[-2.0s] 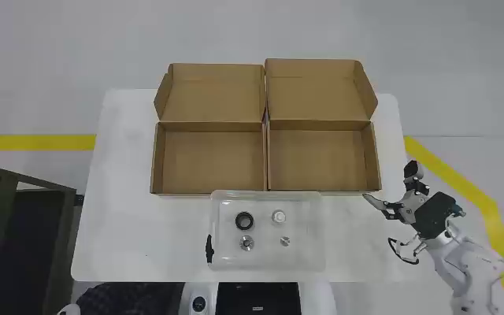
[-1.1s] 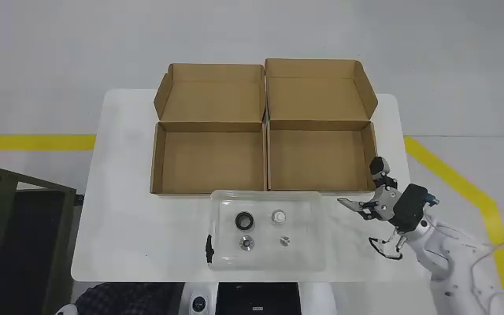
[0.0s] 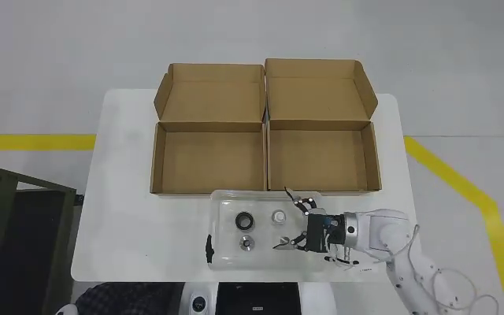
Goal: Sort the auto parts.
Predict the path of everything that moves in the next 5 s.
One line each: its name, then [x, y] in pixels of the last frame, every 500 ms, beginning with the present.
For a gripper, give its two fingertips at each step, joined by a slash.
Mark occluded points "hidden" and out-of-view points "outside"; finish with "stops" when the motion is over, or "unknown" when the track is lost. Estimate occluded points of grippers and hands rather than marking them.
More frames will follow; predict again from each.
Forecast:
small white bottle: [279, 217] [279, 217] [278, 218] [279, 216] [284, 209] [301, 188] [317, 166] [328, 149] [324, 149] [313, 150] [301, 151]
robot's right gripper: [275, 252]/[281, 192] [275, 258]/[277, 203] [273, 252]/[274, 206] [271, 228]/[272, 211] [271, 221]/[273, 205] [280, 202]/[284, 186] [309, 168]/[315, 156] [321, 150]/[328, 138] [316, 150]/[324, 138] [316, 150]/[324, 138] [291, 158]/[297, 145]

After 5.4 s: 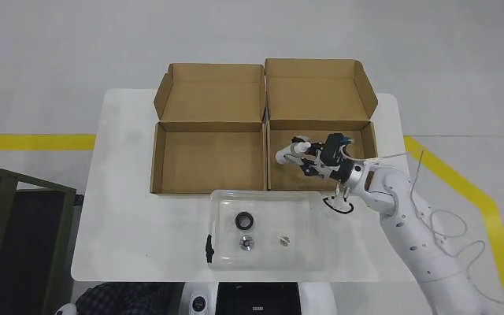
robot's right gripper: [284, 155]/[290, 143] [279, 152]/[285, 141] [278, 162]/[298, 124] [288, 164]/[308, 111] [290, 209]/[301, 147] [286, 242]/[288, 179] [286, 242]/[288, 180] [286, 242]/[288, 180] [286, 242]/[288, 180] [288, 234]/[294, 173] [296, 248]/[298, 188]

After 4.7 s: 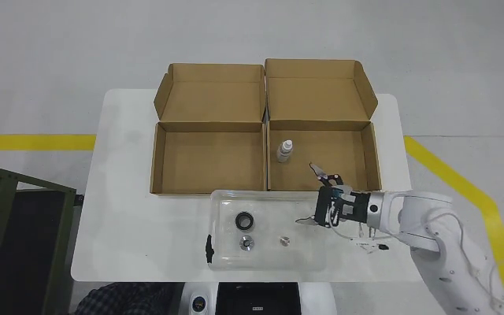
small silver metal part: [285, 241] [285, 241] [285, 241] hidden hidden hidden hidden [276, 224] [277, 198] [291, 169] [294, 172]
robot's right gripper: [297, 225]/[308, 168] [295, 256]/[292, 196] [295, 267]/[285, 210] [296, 262]/[287, 207] [289, 262]/[281, 217] [283, 256]/[278, 231] [281, 247]/[279, 239] [272, 230]/[272, 221] [274, 203]/[277, 194] [290, 175]/[293, 166] [298, 166]/[303, 156]

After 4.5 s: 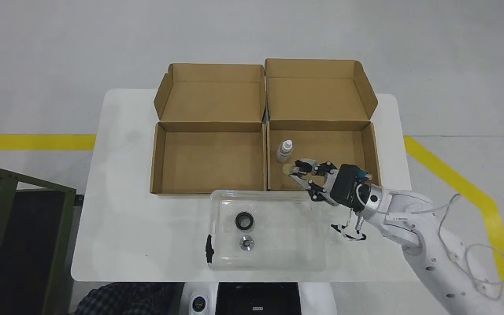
small silver metal part: [291, 169] [294, 172] [298, 175] [302, 177] [303, 172] [301, 167] stops
robot's right gripper: [290, 175]/[293, 166] [298, 166]/[303, 156] [297, 175]/[300, 166] [301, 182]/[304, 173] [298, 175]/[300, 167] [295, 170]/[298, 163] [292, 180]/[306, 145] [293, 179]/[314, 129] [266, 210]/[282, 153] [246, 239]/[254, 180] [241, 251]/[245, 194]

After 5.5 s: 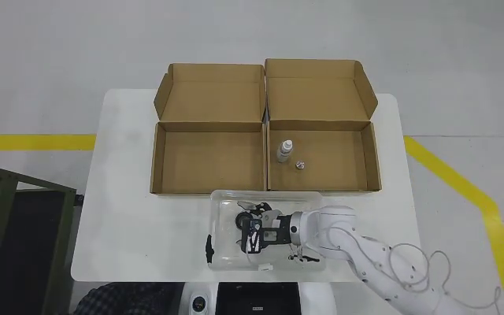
black cylindrical sleeve: [244, 220] [243, 220] [243, 219] [242, 218] [256, 203] [271, 187] [277, 180] [278, 178] [262, 177] [251, 166] [243, 153]
robot's right gripper: [239, 246]/[241, 203] [238, 240]/[240, 207] [238, 238]/[240, 207] [236, 231]/[238, 208] [239, 218]/[244, 193] [258, 200]/[267, 174] [279, 185]/[290, 160] [274, 186]/[284, 161] [252, 191]/[260, 168] [241, 177]/[249, 154] [235, 165]/[242, 143]

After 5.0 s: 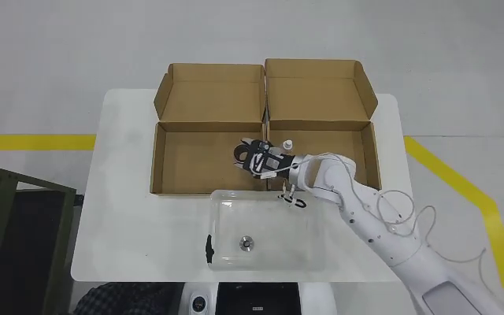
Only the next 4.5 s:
robot's right gripper: [235, 165]/[242, 143] [233, 159]/[240, 139] [235, 154]/[243, 135] [236, 156]/[245, 133] [227, 160]/[241, 123] [227, 187]/[238, 148] [229, 223]/[235, 178] [237, 253]/[237, 205] [243, 259]/[245, 202] [243, 259]/[245, 202]

